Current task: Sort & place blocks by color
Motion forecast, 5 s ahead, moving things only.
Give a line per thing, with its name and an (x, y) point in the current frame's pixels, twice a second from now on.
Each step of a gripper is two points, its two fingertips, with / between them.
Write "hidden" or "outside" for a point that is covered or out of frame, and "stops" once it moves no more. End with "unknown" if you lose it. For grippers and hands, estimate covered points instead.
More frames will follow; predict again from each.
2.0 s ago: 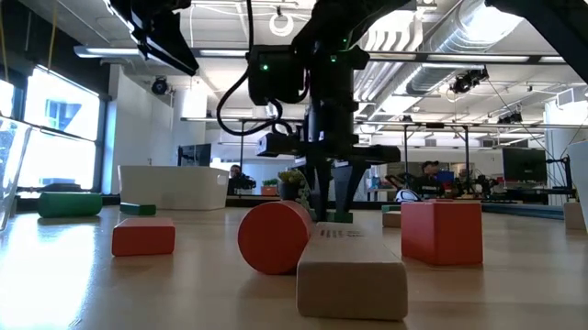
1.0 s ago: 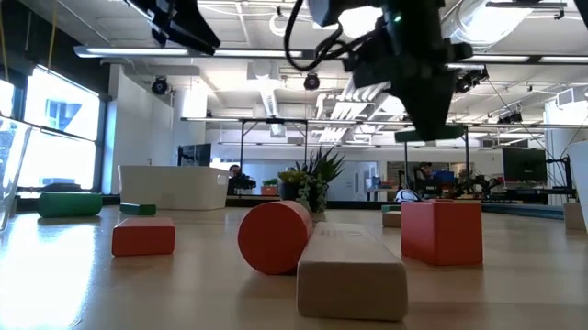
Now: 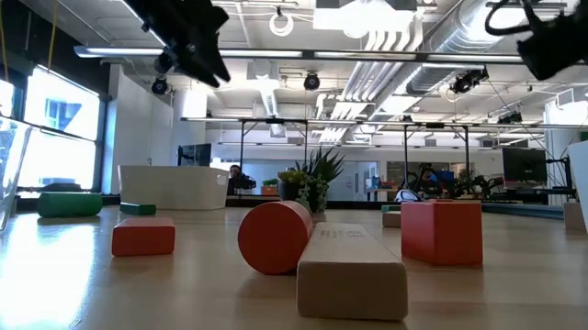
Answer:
plain wooden block: (400, 220) (400, 220) (400, 220) (400, 220) (400, 220) (400, 220) (400, 220) (400, 220) (399, 220) (397, 220) (383, 215)
robot's left gripper: (219, 87)/(229, 82) (205, 115)/(216, 110) (184, 125)/(194, 121) (178, 126)/(185, 124) (177, 127)/(181, 125) (177, 127)/(181, 124) (173, 128)/(184, 123) stops
robot's right gripper: outside outside outside (583, 73)/outside (443, 66)/(456, 84) (384, 71)/(392, 86) (379, 73)/(371, 79) (384, 128)/(363, 126) (398, 180)/(371, 177) (413, 221)/(384, 216) (407, 227)/(393, 224)

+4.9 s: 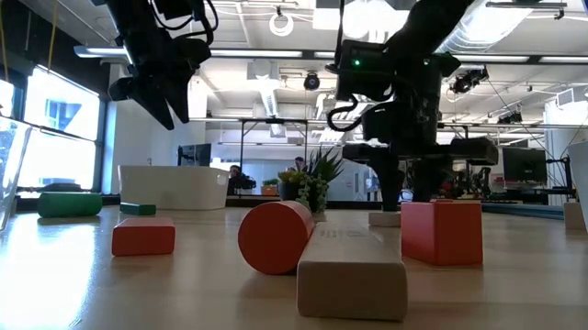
plain wooden block: (390, 219) (335, 189) (307, 150) (278, 110) (254, 80) (245, 88) (236, 96) (223, 107) (191, 128) (178, 158) hidden
robot's left gripper: (173, 128)/(186, 123) (177, 125)/(189, 115) (222, 98)/(232, 82) (240, 87)/(249, 70) (245, 83)/(254, 67) (250, 77)/(257, 66) (252, 75)/(254, 71) (218, 111)/(220, 110) (189, 127)/(191, 127) (179, 162)/(181, 162) (177, 164)/(183, 164)
robot's right gripper: (411, 227)/(395, 225) (352, 196)/(344, 192) (286, 122)/(284, 120) (274, 98)/(273, 95) (258, 81)/(259, 78) (261, 81)/(262, 77) (260, 81)/(262, 77) (262, 82)/(272, 79) (262, 81)/(277, 81) (271, 88)/(287, 90) (310, 130)/(326, 130)

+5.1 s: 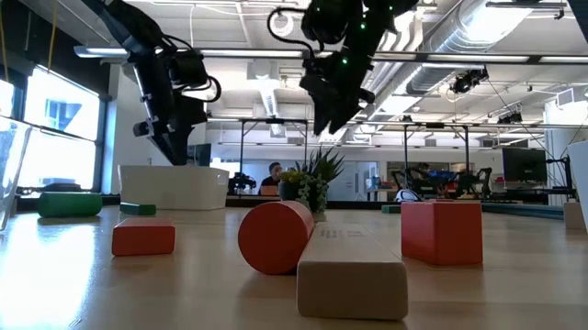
flat green block: (399, 209) (399, 209) (399, 209) (399, 209) (399, 209) (401, 209) hidden (422, 169) (475, 126) hidden hidden
robot's left gripper: (177, 164)/(183, 164) (179, 165)/(190, 162) (192, 154)/(203, 150) (201, 142)/(212, 138) (201, 142)/(212, 138) (201, 142)/(212, 138) (202, 142)/(212, 138) (204, 142)/(212, 138) (219, 137)/(225, 131) (245, 122)/(249, 113) (257, 108)/(261, 95)
robot's right gripper: (316, 135)/(329, 134) (355, 153)/(359, 154) (388, 173)/(379, 172) (395, 195)/(384, 191) (399, 213)/(389, 207) (404, 217)/(400, 215) (411, 204)/(411, 203) (407, 175)/(409, 175) (441, 124)/(445, 126) (548, 96)/(551, 99) outside

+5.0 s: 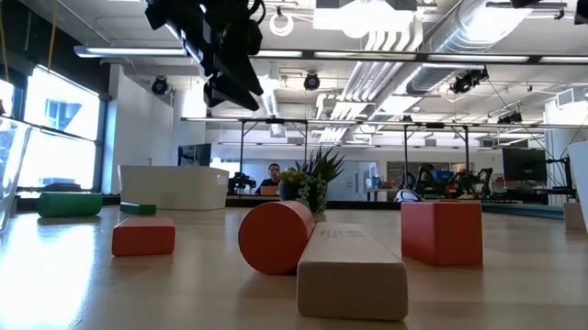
flat red block: (143, 237) (143, 237) (143, 237) (143, 237) (143, 237) (146, 234) (154, 228) (159, 228) (167, 215) (177, 151) (83, 86)
robot's left gripper: (257, 108)/(261, 95) (266, 78)/(266, 60) (254, 54)/(246, 31) (228, 29)/(197, 9) (213, 47)/(167, 39) (193, 165)/(137, 166) (191, 238)/(136, 246) (195, 243)/(138, 252) (181, 245)/(163, 248) (194, 141)/(188, 141) (89, 60)/(83, 57)

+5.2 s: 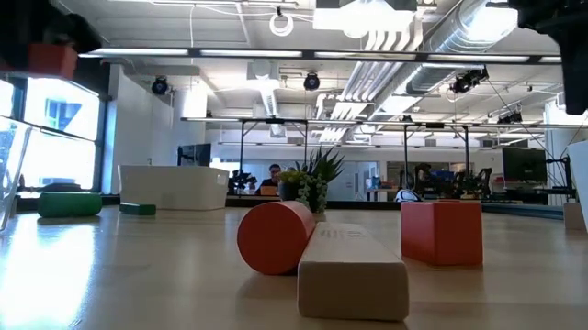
robot's left gripper: (31, 74)/(25, 71) outside outside outside outside (120, 103)/(123, 93) (183, 96)/(188, 93) (186, 96)/(192, 98) (180, 102)/(186, 104) stops
robot's right gripper: (578, 117)/outside (483, 93)/(509, 101) (447, 109)/(467, 107) (461, 120)/(471, 115) (444, 111)/(458, 110) (432, 135)/(448, 138) (435, 152)/(452, 156) (436, 178)/(455, 181) (442, 195)/(461, 196) (441, 208)/(459, 208) (450, 214)/(460, 214)

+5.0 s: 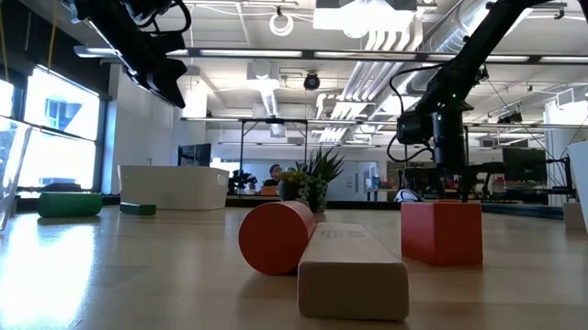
plain wooden block: hidden (417, 193) (381, 155) (333, 105) (304, 80) (282, 82) (270, 84) (264, 82) (261, 79) (262, 83) (257, 93)
robot's left gripper: (178, 105)/(184, 107) (184, 106)/(191, 105) (191, 107)/(200, 99) (192, 106)/(202, 96) (201, 96)/(210, 84) (222, 86)/(230, 71) (239, 89)/(247, 72) (250, 94)/(258, 77) (260, 86)/(267, 70) (262, 84)/(263, 80) (248, 110)/(250, 107)
robot's right gripper: (450, 214)/(460, 214) (419, 202)/(428, 203) (376, 159)/(383, 161) (330, 106)/(334, 108) (305, 83)/(308, 85) (288, 87)/(288, 88) (275, 93)/(276, 92) (267, 88)/(269, 88) (268, 88)/(270, 87) (269, 88)/(271, 87) (272, 93)/(278, 89)

